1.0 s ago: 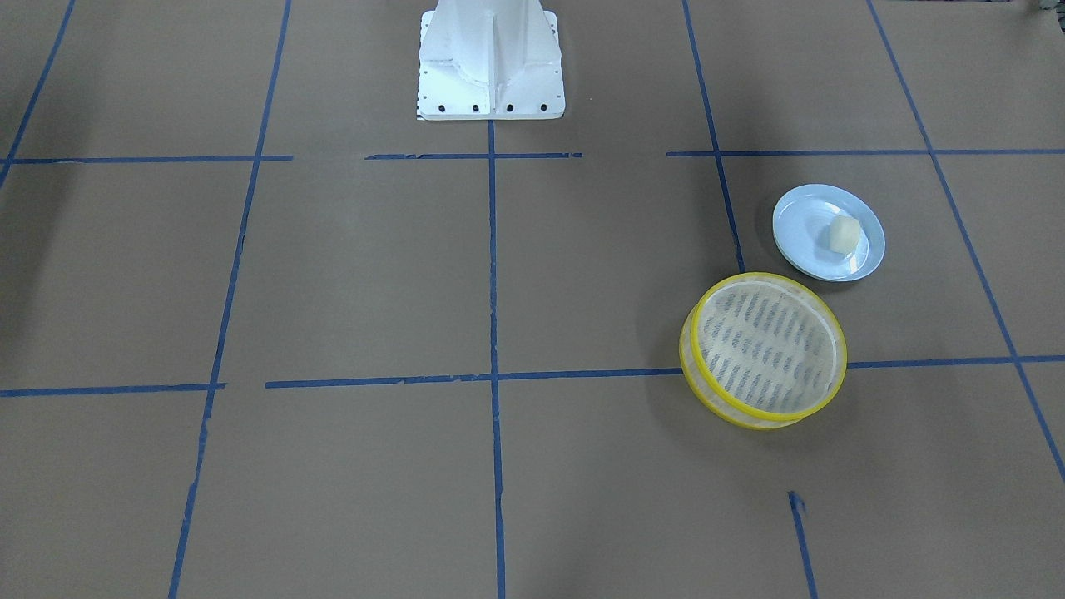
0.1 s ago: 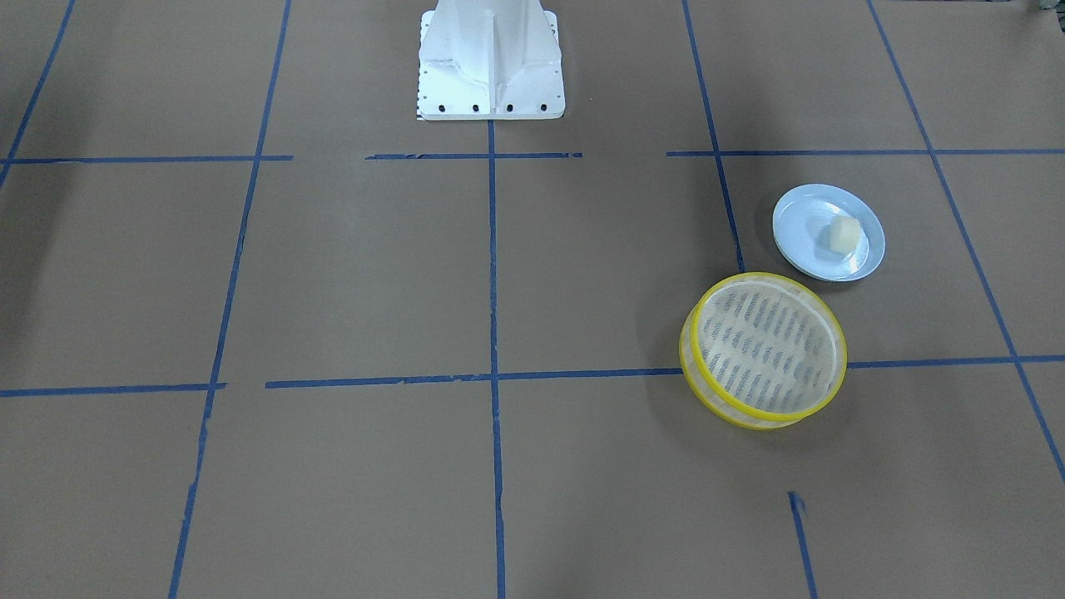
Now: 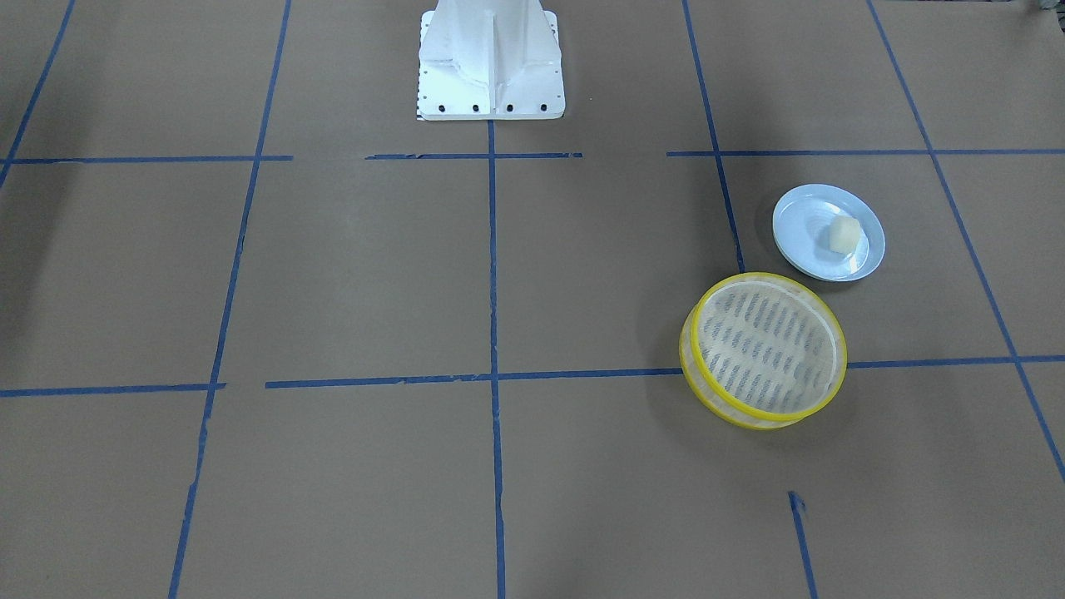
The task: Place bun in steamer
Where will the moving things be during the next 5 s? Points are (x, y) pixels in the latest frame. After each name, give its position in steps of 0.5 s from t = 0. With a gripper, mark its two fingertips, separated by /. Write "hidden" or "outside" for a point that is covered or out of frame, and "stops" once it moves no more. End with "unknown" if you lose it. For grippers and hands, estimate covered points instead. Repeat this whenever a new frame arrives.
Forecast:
white bun: (845, 235) (845, 235) (845, 235) (845, 235) (845, 235) (845, 235) (845, 235) (843, 237) (840, 240) (827, 299) (775, 323)
robot's left gripper: outside outside (1045, 218)/(986, 212) (927, 228)/(873, 224) (885, 231)/(834, 229) (871, 235)/(825, 233) (865, 235)/(824, 233) (851, 234)/(827, 233) (841, 238)/(823, 238) (831, 294)/(812, 297) (779, 316)/(761, 321)

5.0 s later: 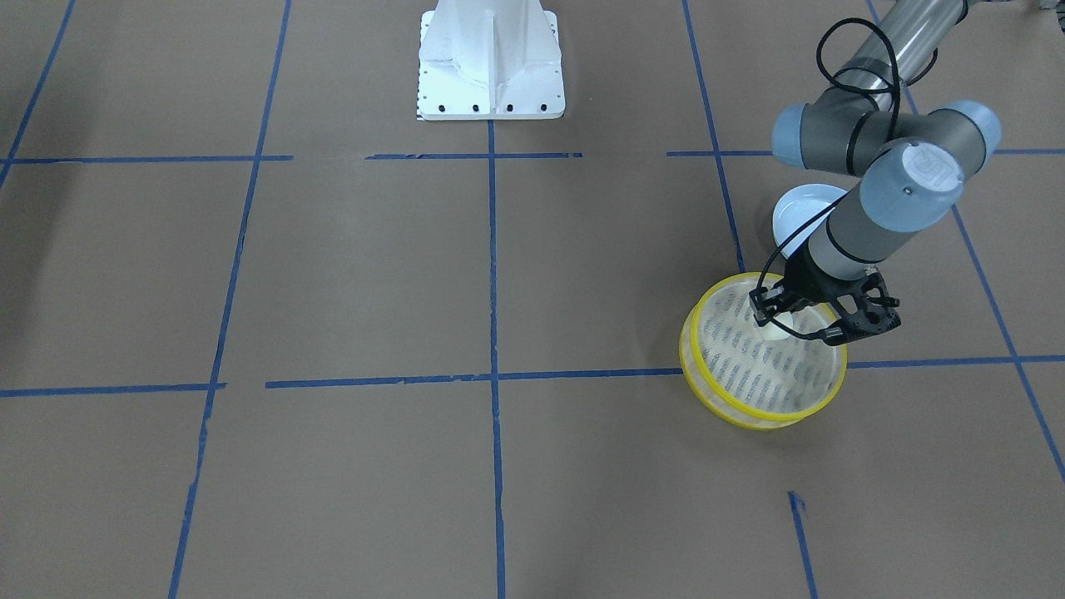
robot's left gripper: (779, 316)/(761, 321) (766, 326)/(748, 330) (772, 331)/(751, 335) (774, 330)/(748, 335) (779, 330)/(747, 336) (858, 330)/(803, 339) (1017, 286)/(953, 289) outside outside outside outside

